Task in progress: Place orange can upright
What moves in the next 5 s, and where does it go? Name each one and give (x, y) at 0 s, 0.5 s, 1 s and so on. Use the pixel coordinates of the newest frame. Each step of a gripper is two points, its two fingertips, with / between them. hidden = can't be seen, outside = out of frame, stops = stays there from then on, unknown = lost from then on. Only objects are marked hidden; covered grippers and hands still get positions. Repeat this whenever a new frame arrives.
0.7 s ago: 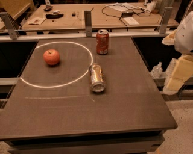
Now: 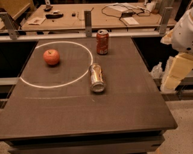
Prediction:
robot gripper: (164, 90)/(162, 41) (151, 88)/(157, 44) (140, 87)/(157, 48) (131, 87)/(154, 52) (124, 87)/(151, 54) (114, 87)/(146, 57) (94, 88)/(136, 62) (81, 87)/(126, 64) (75, 90)/(120, 67) (76, 94)/(115, 72) (85, 93)/(112, 78)

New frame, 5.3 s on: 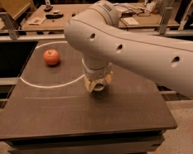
orange can: (97, 77) (101, 73) (105, 68) (97, 70) (90, 72) (83, 78) (78, 89) (73, 95) (71, 92) (72, 91) (75, 89)
robot gripper: (90, 92)/(110, 82) (95, 87)/(114, 78) (100, 82)/(116, 73) (95, 84)/(108, 74) (91, 87)/(99, 74) (88, 92)/(92, 78) (87, 103)/(90, 86) (84, 109)/(87, 91) (79, 105)/(84, 90) (78, 105)/(85, 90) (78, 106)/(89, 87)

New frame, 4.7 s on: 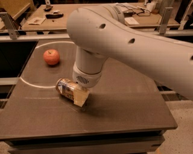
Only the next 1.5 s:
orange can: (72, 91) (76, 88) (80, 86) (82, 84)
robot gripper: (78, 105)/(85, 90) (79, 106)/(90, 86) (80, 106)/(95, 82) (81, 106)/(98, 79)

